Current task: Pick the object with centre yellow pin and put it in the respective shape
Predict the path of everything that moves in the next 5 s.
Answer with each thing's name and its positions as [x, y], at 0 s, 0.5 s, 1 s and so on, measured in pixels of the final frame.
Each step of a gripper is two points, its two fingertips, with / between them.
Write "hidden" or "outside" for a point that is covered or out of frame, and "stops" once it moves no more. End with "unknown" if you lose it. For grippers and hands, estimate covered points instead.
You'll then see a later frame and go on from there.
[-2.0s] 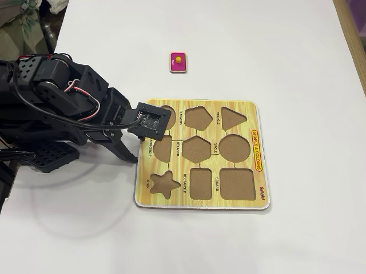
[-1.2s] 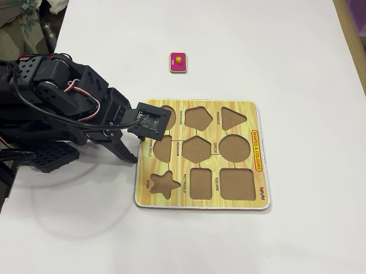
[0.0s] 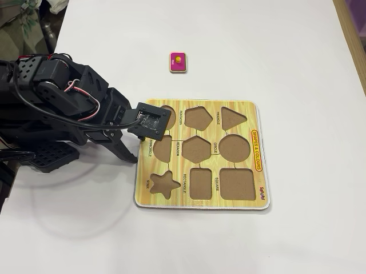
gripper: [142, 143]/[135, 161] [142, 143]/[135, 161] [136, 134]/[128, 152] [158, 110]/[154, 129] [168, 67]/[173, 84] [165, 49]/[174, 62] [171, 45]/[181, 56] [173, 49]/[182, 60] [172, 58]/[181, 69] [177, 59]/[186, 70] [177, 59]/[186, 70]

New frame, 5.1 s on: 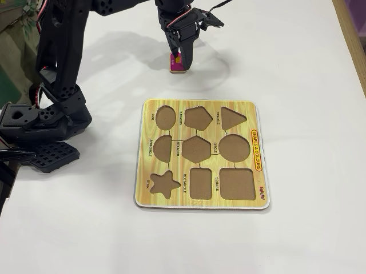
pink rectangular puzzle piece with yellow pin: [178, 62] [177, 62] [176, 63] [182, 70] [193, 91] [188, 129] [187, 166] [191, 178] [197, 180] [203, 182] [203, 182]
gripper: [177, 59]/[186, 70] [176, 62]/[178, 64] [172, 66]/[174, 68] [185, 64]/[186, 66] [193, 91]/[194, 93] [185, 127]/[186, 130] [185, 162]/[188, 165] [193, 178]/[195, 181] [197, 177]/[199, 180] [203, 174]/[205, 177] [201, 175]/[203, 178]

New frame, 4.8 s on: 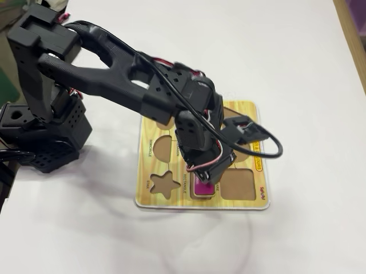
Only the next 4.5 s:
gripper: [203, 174]/[205, 177] [201, 175]/[203, 177] [201, 173]/[207, 179] [206, 169]/[226, 191] [180, 155]/[196, 177] [159, 138]/[158, 164] [157, 127]/[147, 154] [149, 138]/[141, 163] [141, 143]/[133, 167] [141, 143]/[133, 167]

